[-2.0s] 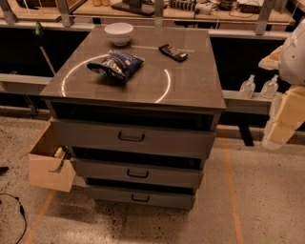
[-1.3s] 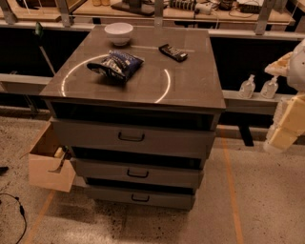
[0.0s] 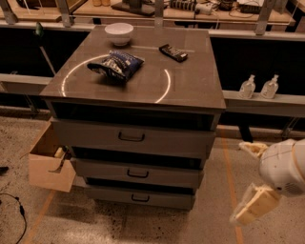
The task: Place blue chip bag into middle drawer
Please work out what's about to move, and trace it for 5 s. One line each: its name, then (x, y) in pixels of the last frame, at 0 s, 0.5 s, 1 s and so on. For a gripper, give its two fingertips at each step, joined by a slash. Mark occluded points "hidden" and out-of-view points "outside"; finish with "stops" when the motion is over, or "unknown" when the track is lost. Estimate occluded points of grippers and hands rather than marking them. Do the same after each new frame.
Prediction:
robot gripper: (240, 145)/(233, 222) (239, 149)/(232, 225) (239, 155)/(230, 229) (232, 171)/(219, 237) (224, 184)/(207, 240) (219, 192)/(195, 237) (218, 193)/(187, 231) (210, 188)/(181, 224) (203, 183)/(174, 216) (187, 179)/(168, 200) (174, 178)/(167, 187)

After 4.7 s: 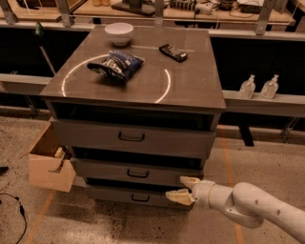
robot gripper: (181, 179)/(167, 194) (171, 178)/(167, 183) (166, 174)/(165, 176) (163, 169)/(162, 171) (161, 163)/(160, 166) (160, 161)/(159, 163) (159, 158)/(158, 161) (159, 159)/(158, 161) (160, 162)/(159, 164) stops

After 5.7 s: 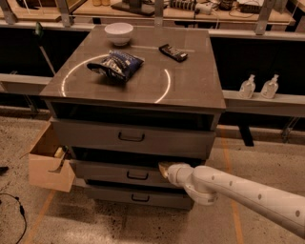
robot gripper: (160, 163)/(159, 165) (160, 163)/(159, 165) (159, 163)/(158, 165) (157, 163)/(156, 165) (156, 163)/(155, 166) (155, 163)/(154, 166) (154, 162)/(153, 164) (154, 159)/(153, 161) (154, 157)/(153, 159) (154, 159)/(153, 161) (160, 158)/(151, 165)

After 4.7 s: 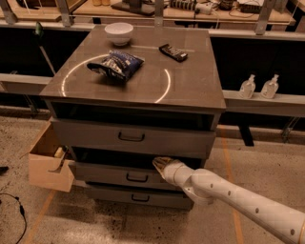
robot gripper: (154, 160)/(153, 162) (162, 156)/(149, 166) (162, 158)/(150, 167) (157, 162)/(153, 166) (156, 163)/(155, 165) (156, 162)/(155, 165) (156, 161)/(155, 164) (157, 162)/(156, 165) (159, 165)/(157, 167) (159, 168)/(158, 171) (160, 173)/(159, 176)

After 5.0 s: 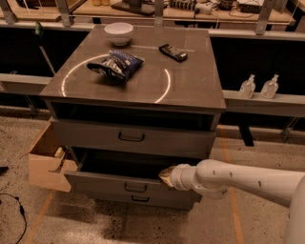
grey drawer with black handle: (135, 177) (134, 180) (133, 183) stops
robot gripper: (160, 173)/(159, 176) (160, 180)/(159, 183) (161, 188)/(160, 191) (163, 193)/(161, 196) (164, 195)/(163, 198) (170, 187)/(169, 190) (184, 165)/(183, 168) (186, 163)/(185, 166) (188, 161)/(187, 163) stops

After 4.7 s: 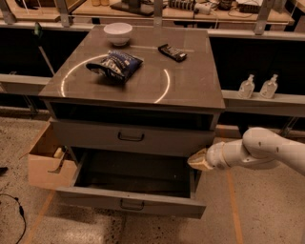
robot gripper: (189, 159)/(188, 162) (188, 160)/(187, 162) (188, 159)/(188, 162) (189, 159)/(188, 162) (189, 159)/(188, 162) (189, 159)/(188, 162) (188, 159)/(188, 162) (188, 159)/(187, 162) (187, 160)/(186, 163) (194, 185)/(193, 188) (199, 205)/(199, 209)

